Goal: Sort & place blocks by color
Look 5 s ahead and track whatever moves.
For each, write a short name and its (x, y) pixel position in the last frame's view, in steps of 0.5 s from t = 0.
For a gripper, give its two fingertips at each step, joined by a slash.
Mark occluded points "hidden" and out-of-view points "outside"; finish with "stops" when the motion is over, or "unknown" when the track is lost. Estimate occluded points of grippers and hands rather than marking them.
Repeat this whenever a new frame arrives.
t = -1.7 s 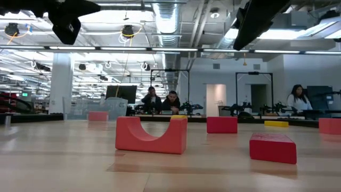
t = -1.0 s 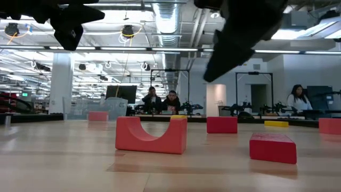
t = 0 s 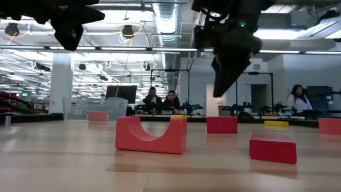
red rectangular block: (222, 125) (222, 125) (222, 125) (221, 125) (222, 124) (253, 85) hidden hidden hidden hidden hidden
robot's left gripper: (104, 14)/(99, 1) (104, 15)/(99, 2) (105, 16)/(100, 4) (104, 18)/(100, 6) (104, 18)/(100, 6) (104, 17)/(99, 6) (104, 18)/(100, 6) (104, 18)/(100, 6) stops
robot's right gripper: (217, 97)/(215, 97) (232, 106)/(229, 109) (228, 106)/(225, 108) (224, 135)/(220, 133) (227, 129)/(225, 129) (253, 88)/(249, 92) outside outside outside outside outside

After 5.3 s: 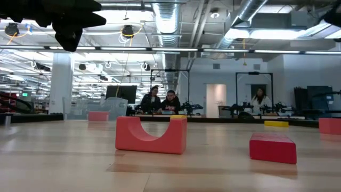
robot's left gripper: (105, 19)/(101, 8) (106, 19)/(102, 8) (106, 16)/(101, 4) (112, 15)/(109, 3) (126, 21)/(125, 11) (140, 44)/(141, 37) (153, 53)/(156, 47) (164, 88)/(174, 85) (174, 99)/(174, 104) (177, 106)/(168, 111) (179, 109)/(171, 114)
robot's right gripper: outside outside/(294, 15) (247, 19)/(247, 28) (234, 33)/(236, 39) (240, 28)/(241, 35) (241, 28)/(242, 35) (234, 34)/(236, 40) (236, 33)/(237, 38) (237, 30)/(238, 36) stops

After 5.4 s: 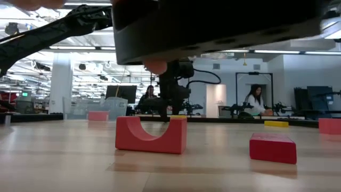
yellow cylinder block: (178, 119) (178, 119) (178, 119) (176, 120) (171, 120) (159, 120) (143, 121) (128, 121) (121, 121) (115, 122) (92, 71)
robot's left gripper: (175, 116)/(166, 119) (181, 117)/(172, 120) (180, 117)/(174, 120) (179, 114)/(175, 116) (166, 116)/(163, 116) (171, 106)/(171, 106) (158, 88)/(155, 87) (132, 93)/(125, 93) (122, 120)/(100, 124) (113, 132)/(108, 133) (91, 80)/(85, 78)
robot's right gripper: (237, 32)/(238, 38) (237, 32)/(238, 38) (238, 31)/(238, 37) (239, 30)/(239, 36) (239, 30)/(239, 36) (241, 27)/(241, 34) (244, 22)/(243, 30) (247, 12)/(244, 21) (240, 18)/(239, 26) (241, 18)/(239, 26) (243, 15)/(241, 24)

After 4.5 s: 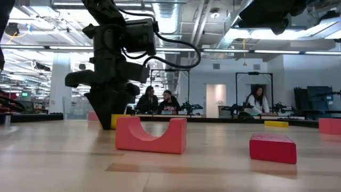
yellow cylinder block: (115, 122) (92, 71) hidden hidden hidden hidden hidden hidden hidden hidden hidden
coral arch block: (151, 135) (151, 135) (151, 135) (151, 135) (151, 135) (151, 135) (151, 135) (151, 135) (151, 135) (151, 135) (153, 126)
robot's left gripper: (113, 132)/(108, 133) (91, 80)/(85, 78) outside outside outside outside outside outside (142, 32)/(132, 16) (159, 94)/(148, 86) (146, 102)/(126, 101)
robot's right gripper: (241, 18)/(239, 26) (243, 15)/(241, 24) (245, 8)/(243, 18) (239, 2)/(238, 12) (239, 2)/(238, 12) outside/(242, 8) outside outside outside outside outside

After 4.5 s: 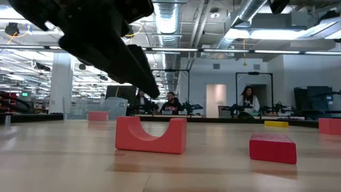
coral arch block: (151, 135) (153, 126) (155, 116) (157, 107) (121, 75) (94, 84) (91, 100) (87, 116) stops
robot's left gripper: (159, 94)/(148, 86) (146, 102)/(126, 101) (155, 142)/(137, 156) (155, 113)/(149, 116) (116, 74)/(116, 76) (90, 86)/(94, 86) (86, 105)/(91, 105) (92, 92)/(100, 90) (116, 20)/(116, 10) outside (128, 19)/(125, 3)
robot's right gripper: outside outside outside outside outside outside outside outside outside/(231, 2) outside/(232, 3) (245, 51)/(248, 58)

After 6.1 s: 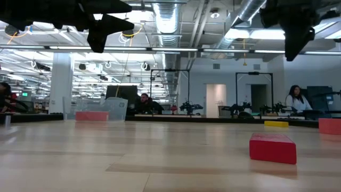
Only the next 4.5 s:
robot's right gripper: (289, 58)/(291, 61) (269, 71)/(278, 71) (267, 102)/(280, 102) (270, 119)/(283, 117) (270, 119)/(282, 117) (266, 118)/(279, 118) (259, 117)/(271, 119) (263, 118)/(276, 118) (270, 112)/(279, 111) (288, 121)/(290, 120)

